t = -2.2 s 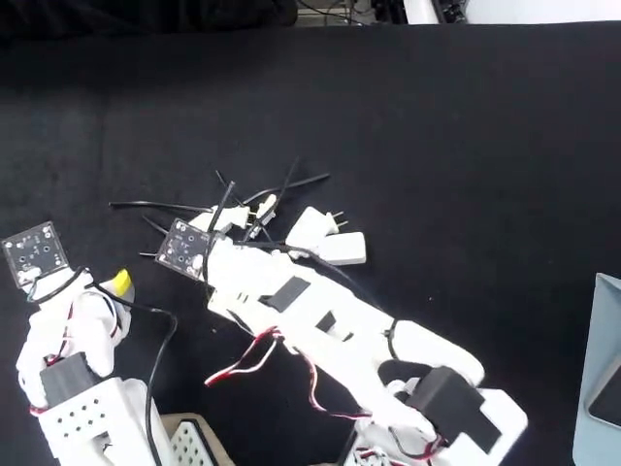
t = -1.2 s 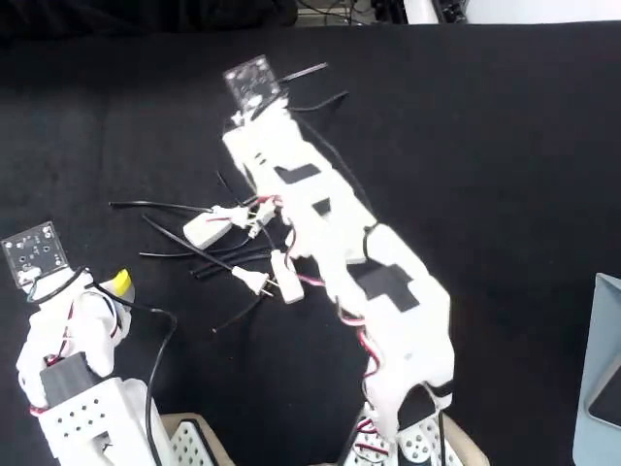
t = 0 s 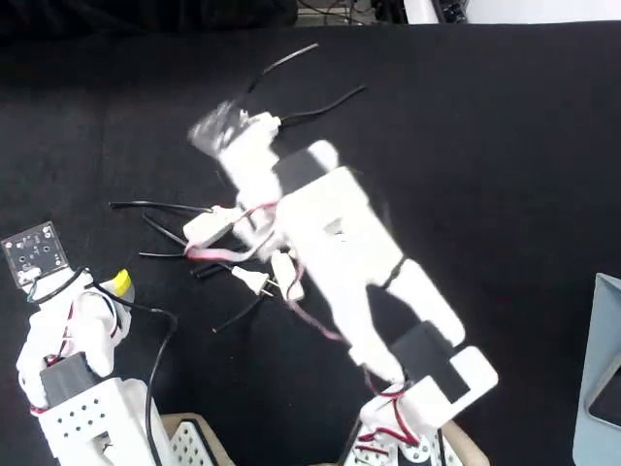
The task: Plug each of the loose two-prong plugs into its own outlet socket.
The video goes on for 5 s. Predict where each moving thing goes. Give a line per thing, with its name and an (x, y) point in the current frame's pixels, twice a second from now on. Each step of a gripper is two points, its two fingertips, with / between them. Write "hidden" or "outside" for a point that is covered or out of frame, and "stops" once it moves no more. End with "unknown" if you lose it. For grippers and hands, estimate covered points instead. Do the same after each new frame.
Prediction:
white outlet socket with black cord: (208, 228) (208, 228) (208, 228) (208, 228) (208, 228) (208, 228) (208, 228) (208, 228) (208, 228) (197, 250) (186, 273)
white two-prong plug with black cord: (252, 280) (252, 280) hidden hidden hidden (321, 223) (328, 222) (353, 215) (353, 215) (349, 217) (345, 220)
white two-prong plug with black cord: (233, 216) hidden hidden hidden (233, 216) (233, 216) (233, 216) (233, 216) (233, 216) (223, 234) (213, 252)
white outlet socket with black cord: (287, 277) hidden hidden hidden (297, 282) (297, 282) (297, 282) (297, 282) (297, 282) (302, 282) (307, 282)
left gripper: (125, 270)/(117, 269) (125, 270)/(117, 269) (125, 270)/(117, 269) (125, 270)/(117, 269) (127, 271)/(119, 270) (164, 273)/(147, 269) (198, 265)/(170, 248) (226, 245)/(194, 222) (225, 242)/(199, 218) (212, 257)/(186, 237) (199, 273)/(174, 255)
right gripper: (238, 223)/(267, 201) (235, 283)/(259, 260) (239, 286)/(257, 268) (242, 283)/(253, 271) (256, 244)/(266, 235) (306, 234)/(317, 229) (323, 230)/(335, 226) (346, 222)/(359, 219) (346, 222)/(359, 219) (343, 225)/(355, 222) (339, 228)/(351, 225)

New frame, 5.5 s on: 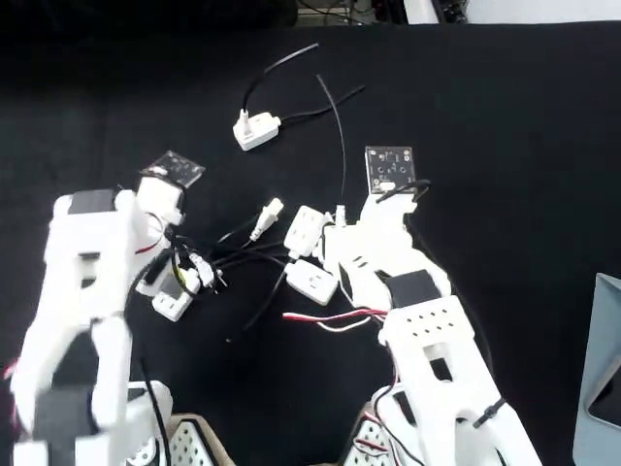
white two-prong plug with black cord: (341, 223) hidden (229, 286) hidden hidden (203, 279) (181, 282) (166, 289) hidden hidden hidden
left gripper: (185, 288)/(161, 273) (172, 264)/(151, 263) (171, 242)/(150, 243) (199, 253)/(165, 249) (228, 265)/(180, 255) (175, 251)/(121, 269) (117, 249)/(96, 257) (112, 257)/(103, 258) stops
right gripper: (335, 231)/(347, 227) (286, 257)/(298, 250) (226, 294)/(237, 285) (219, 297)/(229, 288) (212, 300)/(221, 290) (195, 289)/(207, 278) (170, 289)/(183, 278) (161, 295)/(173, 284) (162, 298)/(173, 287) (165, 298)/(175, 287) (168, 299)/(178, 287)

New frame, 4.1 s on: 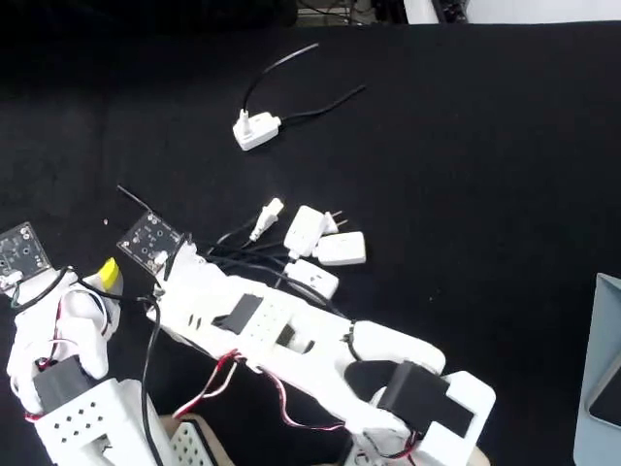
white outlet socket with black cord: (176, 295) hidden hidden hidden (179, 294) (180, 293) (179, 293) (152, 273) (116, 248) hidden (160, 146)
white two-prong plug with black cord: hidden hidden (205, 266) (205, 266) hidden (205, 266) (205, 266) (195, 263) (181, 262) (176, 270) (167, 273)
left gripper: (114, 258)/(106, 259) (114, 258)/(106, 259) (114, 259)/(106, 260) (120, 263)/(112, 262) (155, 271)/(136, 266) (197, 296)/(159, 281) (199, 298)/(165, 283) (169, 274)/(141, 263) (128, 236)/(102, 228) (122, 194)/(97, 187) (181, 152)/(155, 145)
right gripper: (163, 298)/(174, 287) (166, 299)/(176, 287) (168, 299)/(178, 286) (167, 300)/(177, 282) (187, 281)/(199, 264) (260, 250)/(273, 243) (276, 253)/(286, 249) (276, 255)/(287, 249) (277, 257)/(287, 250) (282, 255)/(293, 249) (304, 245)/(314, 240)

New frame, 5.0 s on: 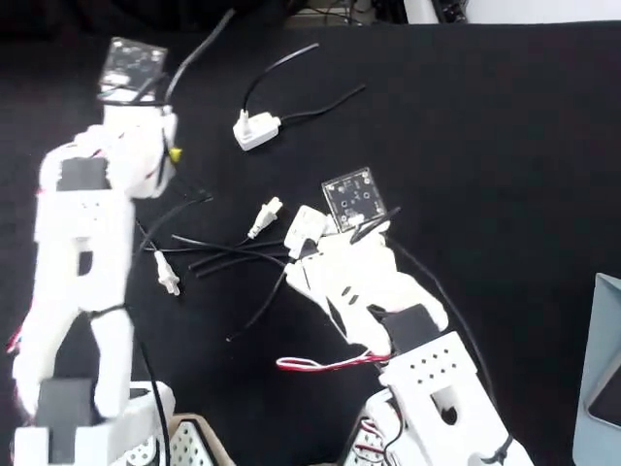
white outlet socket with black cord: (160, 146) (200, 136) (221, 152) stops
left gripper: (181, 152)/(155, 145) (221, 135)/(194, 128) (187, 150)/(152, 142) (96, 182)/(68, 179) (59, 221)/(44, 222) (58, 236)/(50, 236) (62, 239)/(54, 239) (62, 240)/(54, 240) (75, 248)/(67, 246) (89, 253)/(81, 251) (93, 255)/(85, 253)
right gripper: (304, 245)/(314, 240) (304, 245)/(314, 240) (281, 252)/(293, 244) (213, 276)/(231, 257) (167, 291)/(187, 266) (157, 286)/(179, 264) (161, 275)/(172, 262) (184, 270)/(193, 261) (286, 285)/(297, 276) (345, 319)/(355, 311) (353, 337)/(364, 329)

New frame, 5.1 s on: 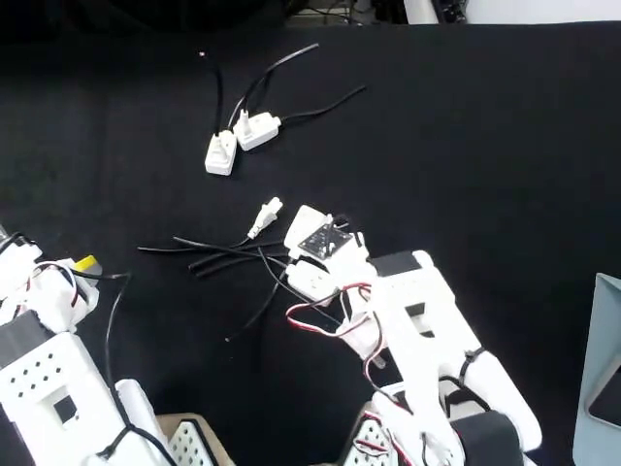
white two-prong plug with black cord: hidden hidden hidden hidden hidden (271, 266) (275, 276) hidden (397, 246) (411, 250) (414, 253)
left gripper: (93, 255)/(85, 253) (93, 255)/(85, 253) (113, 243)/(103, 241) (147, 231)/(128, 230) (198, 224)/(157, 226) (244, 224)/(184, 225) (260, 243)/(196, 231) (237, 234)/(176, 227) (268, 231)/(229, 214) (305, 230)/(272, 212) (316, 230)/(285, 214)
right gripper: (353, 340)/(364, 331) (348, 337)/(358, 328) (346, 305)/(357, 297) (331, 281)/(342, 273) (296, 279)/(308, 269) (267, 278)/(280, 268) (272, 276)/(285, 266) (319, 251)/(332, 245) (375, 251)/(388, 246) (400, 254)/(414, 251) (403, 258)/(416, 255)

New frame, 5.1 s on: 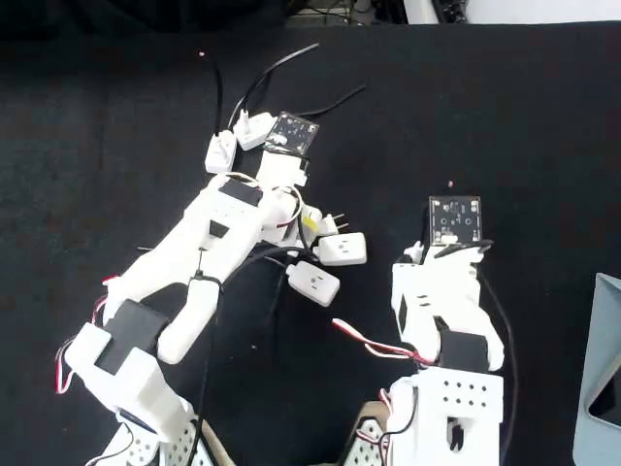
white outlet socket with black cord: (304, 230) (293, 228) (290, 229) (291, 230) (288, 232) hidden hidden (155, 150) hidden hidden hidden
left gripper: (316, 230)/(286, 215) (312, 230)/(280, 216) (312, 229)/(277, 215) (307, 236)/(275, 218) (304, 239)/(275, 221) (300, 231)/(272, 217) (250, 201)/(223, 192) (170, 160)/(145, 155) (233, 295)/(210, 280) (243, 337)/(222, 320) (244, 343)/(224, 325)

